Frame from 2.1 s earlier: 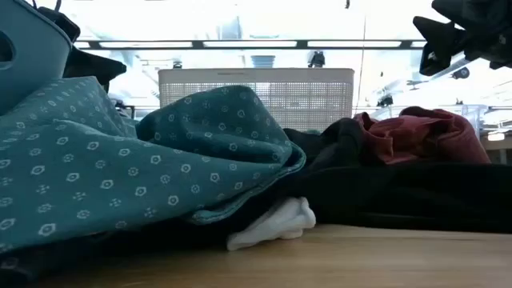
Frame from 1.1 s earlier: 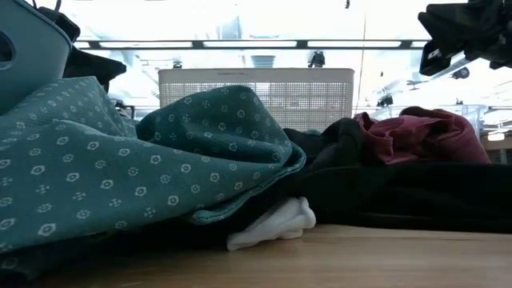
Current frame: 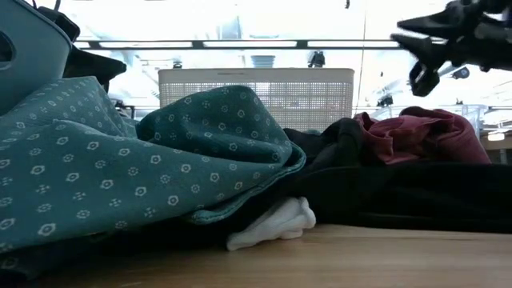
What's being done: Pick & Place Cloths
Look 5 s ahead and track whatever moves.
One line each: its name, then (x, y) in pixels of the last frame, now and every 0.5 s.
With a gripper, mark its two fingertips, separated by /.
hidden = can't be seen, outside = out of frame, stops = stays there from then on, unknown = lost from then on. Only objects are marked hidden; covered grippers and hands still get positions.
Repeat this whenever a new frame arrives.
maroon garment: (421, 140) (421, 140) (421, 140) (421, 143) (410, 125) (393, 82) (390, 45) (415, 40) (399, 57) (410, 88) (415, 112)
robot's right gripper: (394, 26)/(389, 36) (384, 71)/(379, 85) (380, 108)/(372, 114) (386, 157)/(381, 155) (373, 90)/(373, 90) (369, 12)/(369, 12) outside outside outside (412, 37)/(412, 37) (418, 74)/(418, 74)

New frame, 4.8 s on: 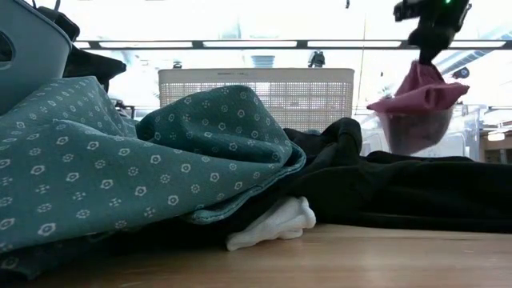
maroon garment: (418, 109) (410, 118) (419, 150) (419, 160) (418, 166) stops
large black garment: (374, 187) (374, 187) (374, 187) (374, 187) (374, 187) (374, 187) (374, 187) (374, 187) (376, 176) (379, 150) (383, 123)
robot's right gripper: (420, 68)/(420, 68) (399, 77)/(399, 77) (401, 116)/(401, 116) (400, 121)/(401, 119) (377, 83)/(382, 85) (347, 45)/(342, 54) (367, 79)/(358, 86) (423, 160)/(406, 158) (429, 215)/(408, 204) (410, 196)/(409, 196) (384, 103)/(383, 104)

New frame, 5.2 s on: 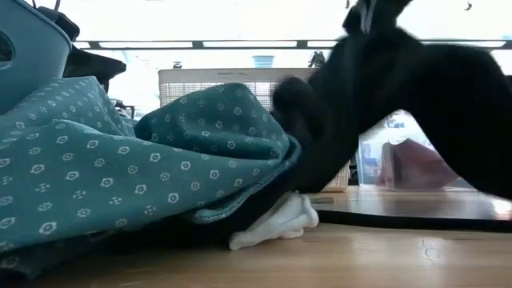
large black garment: (384, 112) (349, 79) (322, 46) (313, 22) (275, 46) (262, 86) (262, 124) (261, 134) (260, 144) stops
teal patterned shirt: (135, 165) (138, 171) (141, 175) stops
white sock: (276, 220) (300, 217) (318, 215) stops
robot's right gripper: (367, 43)/(366, 45) outside outside outside outside outside (256, 71)/(258, 71) (259, 85)/(264, 84) (280, 49)/(284, 54) outside/(246, 6) (213, 47)/(208, 55)

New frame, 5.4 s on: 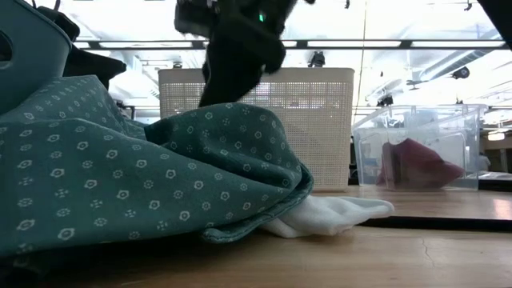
teal patterned shirt: (141, 175) (141, 173) (141, 170) (180, 106) (208, 91) (234, 103) (260, 116) (266, 118) stops
white sock: (318, 215) (318, 215) (318, 215) (290, 181) (272, 190) stops
robot's right gripper: (201, 123)/(199, 122) (219, 173)/(217, 168) (219, 132)/(219, 132) outside outside outside (265, 78)/(265, 78) (269, 80)/(270, 77) (258, 16)/(256, 17) (261, 59)/(252, 50) (274, 128)/(255, 108)

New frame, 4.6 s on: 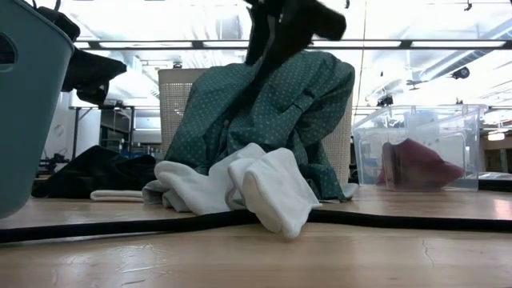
teal patterned shirt: (266, 118) (266, 118) (264, 118) (259, 83) (264, 69) (274, 99) (268, 121) (264, 128) stops
robot's left gripper: (123, 74)/(120, 72) (123, 74)/(120, 72) (123, 74)/(120, 72) (123, 74)/(120, 72) (123, 74)/(120, 72) (123, 74)/(120, 72) (123, 74)/(120, 72) (123, 74)/(120, 72) (123, 74)/(120, 72) (124, 65)/(122, 63) (126, 32)/(124, 27)
robot's right gripper: (261, 74)/(251, 63) (274, 137)/(255, 115) (267, 117)/(265, 114) (236, 15)/(236, 15) outside (254, 35)/(255, 35) (271, 98)/(274, 97) (265, 29)/(269, 34) outside outside outside

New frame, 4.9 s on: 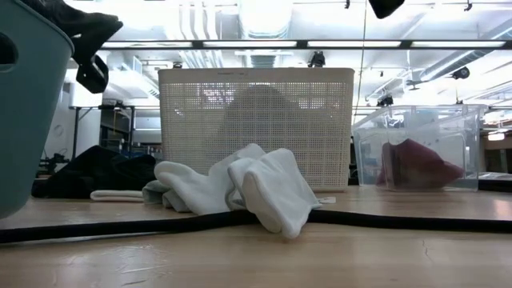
small black garment: (100, 175) (100, 175) (100, 175) (100, 176) (101, 175) (122, 149) (200, 44) (241, 50) (282, 56) (308, 55) (327, 52)
robot's left gripper: (125, 30)/(123, 25) (142, 60)/(143, 52) (112, 115)/(120, 108) (94, 153)/(104, 154) (102, 169)/(103, 169) (142, 99)/(142, 99) outside outside outside outside outside
robot's right gripper: outside outside (360, 2)/(357, 3) (359, 31)/(359, 31) (366, 57)/(366, 57) (361, 59)/(361, 59) (355, 46)/(355, 46) (340, 13)/(336, 22) (324, 1)/(312, 25) outside/(284, 14) (305, 0)/(305, 1)

